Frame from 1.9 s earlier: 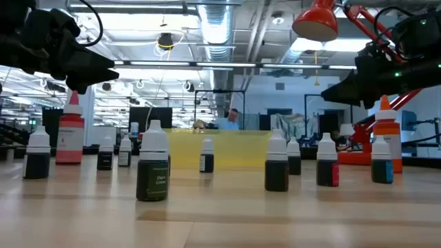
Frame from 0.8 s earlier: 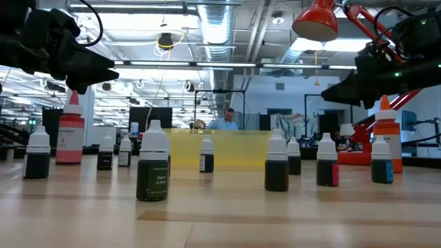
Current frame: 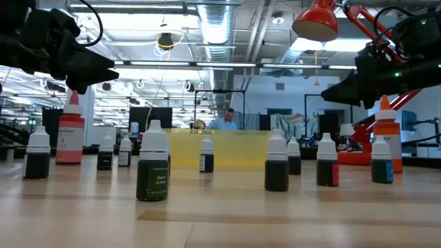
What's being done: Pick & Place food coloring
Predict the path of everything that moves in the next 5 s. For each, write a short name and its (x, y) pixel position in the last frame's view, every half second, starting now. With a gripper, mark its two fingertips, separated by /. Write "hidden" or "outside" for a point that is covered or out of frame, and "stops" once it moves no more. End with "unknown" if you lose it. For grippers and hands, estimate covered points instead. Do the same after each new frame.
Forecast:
robot's left gripper: (119, 77)/(115, 67) (119, 76)/(115, 66) (119, 76)/(115, 65) (120, 73)/(117, 60) (122, 68)/(120, 53) (122, 41)/(120, 28) (122, 60)/(121, 48) (121, 45)/(118, 33) (133, 4)/outside (132, 54)/(135, 46) (90, 93)/(97, 90)

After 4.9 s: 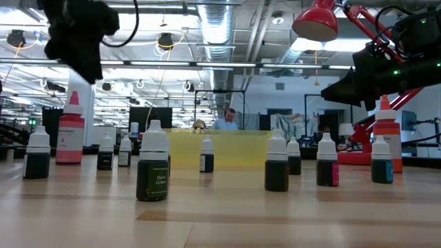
large pink food coloring bottle: (70, 130) (70, 130) (69, 130) (65, 129) (63, 128) (65, 129) (65, 130) (62, 130) (59, 130) (59, 130) (97, 114)
robot's left gripper: (93, 87)/(99, 84) (78, 113)/(84, 114) (71, 122)/(76, 125) (67, 118)/(72, 121) (69, 116)/(74, 118) (71, 117)/(77, 120) (72, 116)/(77, 120) (66, 110)/(73, 115) (53, 108)/(60, 114) (56, 112)/(60, 117) (93, 96)/(97, 97)

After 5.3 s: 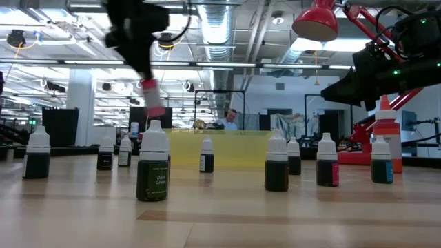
large pink food coloring bottle: (151, 92) (168, 113) (185, 134) (179, 136) (182, 137) stops
robot's left gripper: (152, 78)/(156, 78) (181, 111)/(184, 113) (182, 124)/(186, 125) (177, 124)/(180, 125) (181, 128)/(184, 130) (185, 119)/(191, 120) (169, 91)/(177, 90) (100, 86)/(109, 86) (1, 87)/(20, 88) outside outside

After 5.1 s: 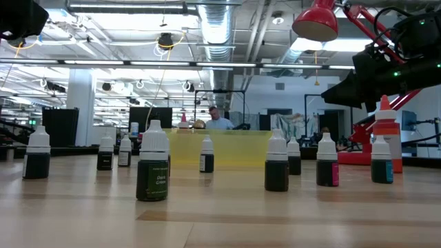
large red food coloring bottle: hidden hidden (37, 96) (152, 96) (176, 117) (176, 131) (175, 133) (175, 135) stops
robot's left gripper: outside outside (56, 70)/(63, 72) (162, 78)/(169, 77) (177, 109)/(182, 110) (174, 121)/(179, 123) (173, 124)/(177, 125) (173, 126)/(179, 128) (179, 119)/(190, 120) (186, 97)/(196, 97) (207, 86)/(214, 86)

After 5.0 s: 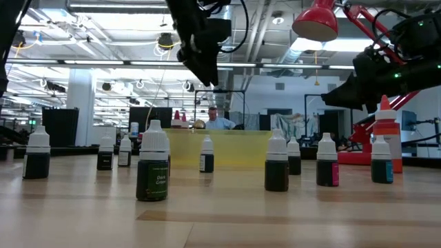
large orange food coloring bottle: (387, 137) (387, 137) (387, 137) (387, 137) (387, 137) (387, 137) (387, 137) (387, 137) (386, 137) (375, 130) (288, 93)
robot's left gripper: (208, 86)/(215, 86) (186, 86)/(190, 85) (174, 78)/(181, 75) (175, 82)/(182, 81) (181, 80)/(187, 76) (180, 80)/(188, 75) (179, 82)/(187, 76) (177, 84)/(185, 79) (175, 86)/(183, 81) (173, 83)/(182, 80) (168, 76)/(177, 73)
robot's right gripper: (322, 99)/(324, 102) (322, 101)/(325, 105) (321, 96)/(324, 103) (322, 62)/(323, 70) (312, 63)/(315, 70) (325, 76)/(334, 88) (352, 90)/(361, 101) (378, 113)/(385, 120) (380, 119)/(384, 122) (377, 115)/(380, 117) (289, 74)/(292, 78)

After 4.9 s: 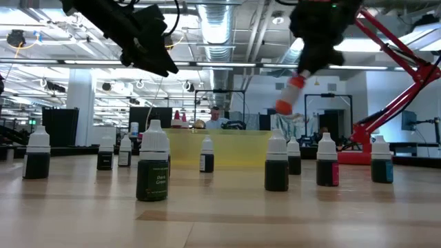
large orange food coloring bottle: (293, 89) (256, 119) (252, 134) (250, 137) stops
robot's left gripper: (169, 76)/(178, 73) (164, 80)/(173, 77) (160, 84)/(168, 83) (159, 85)/(167, 84) (158, 86)/(166, 85) (159, 86)/(166, 84) (159, 86)/(166, 85) (152, 95)/(160, 89) stops
robot's right gripper: (298, 74)/(301, 78) (260, 103)/(263, 105) (250, 123)/(253, 122) (249, 123)/(252, 123) (243, 121)/(249, 120) (269, 68)/(273, 72) (308, 49)/(311, 56) (314, 104)/(312, 107) (322, 132)/(311, 134) (322, 155)/(313, 155) (319, 156)/(317, 156)

